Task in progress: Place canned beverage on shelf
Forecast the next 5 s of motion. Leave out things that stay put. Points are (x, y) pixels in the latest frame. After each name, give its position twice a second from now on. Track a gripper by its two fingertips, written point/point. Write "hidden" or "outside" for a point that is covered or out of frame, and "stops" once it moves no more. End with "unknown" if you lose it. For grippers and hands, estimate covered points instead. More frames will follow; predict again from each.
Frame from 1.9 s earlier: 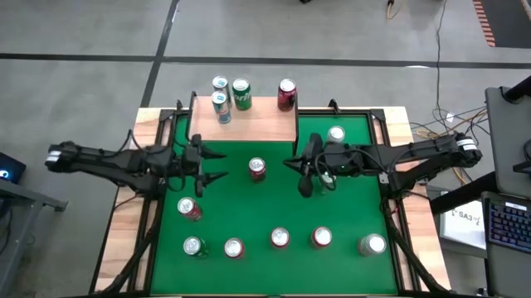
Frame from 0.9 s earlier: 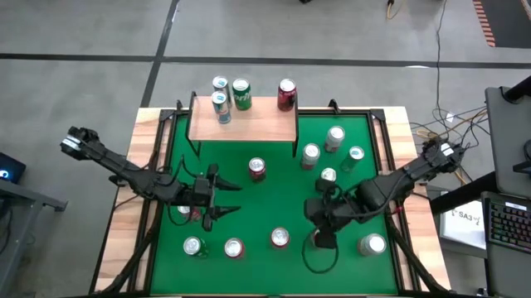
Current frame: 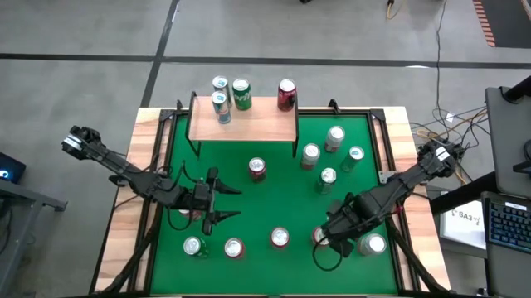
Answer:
robot's right gripper: (354, 235)/(354, 235) (359, 230)/(359, 230) (369, 236)/(369, 236) (380, 242)/(380, 242) (379, 243)/(379, 243) (374, 247)/(386, 240) (371, 249)/(388, 238) (373, 250)/(391, 240) (372, 248)/(390, 238) (367, 250)/(384, 241) (368, 247)/(383, 241)

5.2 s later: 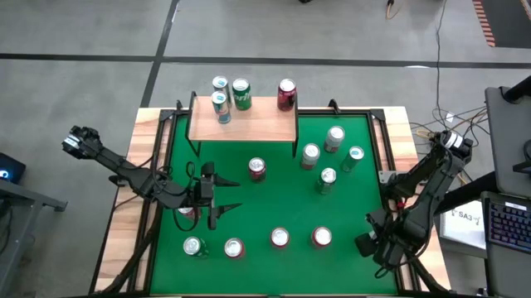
silver and red can: (372, 237) (359, 214) (329, 191) (301, 182) (274, 172) (266, 169) (261, 167) (259, 166) (257, 166) stops
robot's left gripper: (240, 185)/(241, 203) (240, 185)/(242, 203) (241, 184)/(242, 202) (240, 178)/(241, 197) (238, 165)/(242, 184) (244, 163)/(249, 185) (256, 157)/(261, 178) (258, 155)/(264, 175) (258, 157)/(263, 173) (259, 155)/(266, 177) (260, 156)/(265, 172)
robot's right gripper: (369, 245)/(384, 238) (357, 220)/(370, 212) (328, 199)/(339, 186) (289, 184)/(296, 168) (277, 181)/(283, 164) (269, 179)/(274, 161) (264, 176)/(270, 159) (261, 177)/(267, 160) (261, 177)/(267, 159) (256, 179)/(262, 161) (256, 180)/(262, 161)

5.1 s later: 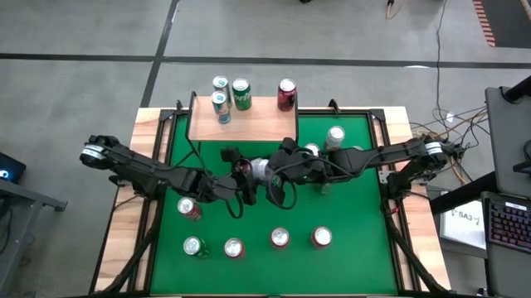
silver and red can: (255, 169) (253, 169) (222, 161) (209, 158) (210, 157) (210, 155) (211, 148) (215, 138) (218, 128) (221, 124) (222, 124)
robot's left gripper: (260, 156)/(265, 172) (256, 156)/(261, 173) (229, 147)/(236, 165) (219, 146)/(225, 163) (219, 144)/(226, 161) (218, 142)/(227, 161) (214, 138)/(224, 159) (205, 131)/(217, 151) (181, 117)/(197, 132) (170, 115)/(185, 128) (168, 115)/(183, 128)
robot's right gripper: (255, 180)/(262, 159) (258, 175)/(264, 151) (254, 171)/(259, 145) (226, 168)/(232, 143) (207, 168)/(213, 143) (199, 163)/(204, 144) (199, 153)/(206, 134) (208, 136)/(215, 118) (211, 120)/(220, 106) (205, 124)/(215, 112) (209, 124)/(219, 113)

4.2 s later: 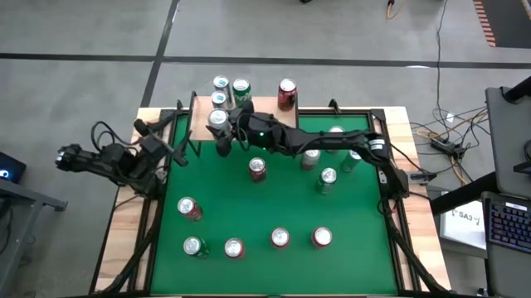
robot's right gripper: (208, 122)/(218, 110) (206, 123)/(216, 112) (210, 124)/(220, 113) (214, 120)/(226, 110) (215, 119)/(229, 109) (215, 119)/(229, 108) (215, 114)/(230, 103) (216, 110)/(231, 98) (239, 112)/(250, 103) (244, 112)/(244, 112) (233, 116)/(233, 116)

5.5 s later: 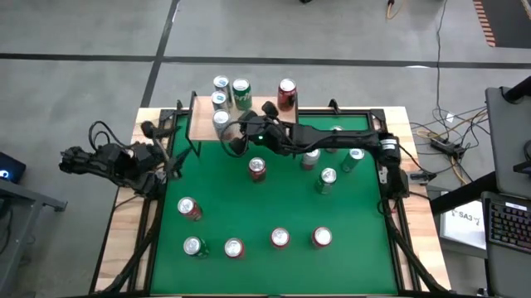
silver and red can: (223, 125) (223, 125) (223, 125) (223, 125) (224, 124) (225, 124) (226, 123) (226, 123) (226, 126) (221, 126) (210, 126)
robot's left gripper: (182, 127)/(192, 146) (206, 130)/(219, 145) (218, 132)/(233, 147) (213, 128)/(232, 143) (215, 123)/(234, 134) (212, 122)/(232, 130) (216, 122)/(236, 129) (219, 121)/(239, 127) (221, 122)/(237, 127) (213, 124)/(230, 129) (202, 124)/(219, 130)
robot's right gripper: (239, 119)/(239, 119) (259, 125)/(259, 125) (261, 125)/(261, 125) (266, 121)/(266, 121) (266, 118)/(267, 118) (266, 118)/(266, 118) (266, 118)/(266, 118) (263, 125)/(263, 125) stops

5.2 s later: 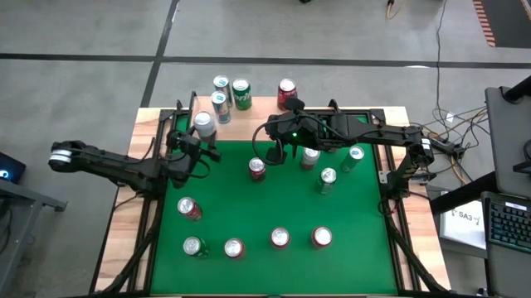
robot's left gripper: (198, 124)/(214, 130) (195, 122)/(211, 127) (194, 121)/(210, 125) (192, 119)/(211, 124) (189, 112)/(209, 118) (189, 106)/(208, 118) (193, 115)/(201, 125) (195, 118)/(195, 118) (192, 112)/(192, 112) (196, 116)/(196, 116) (196, 117)/(196, 117)
robot's right gripper: (266, 126)/(266, 126) (265, 126)/(266, 126) (265, 126)/(265, 126) (265, 126)/(265, 125) (265, 126)/(265, 125) (269, 132)/(269, 132) (288, 141)/(288, 140) (301, 157)/(301, 157) (302, 161)/(302, 161) stops

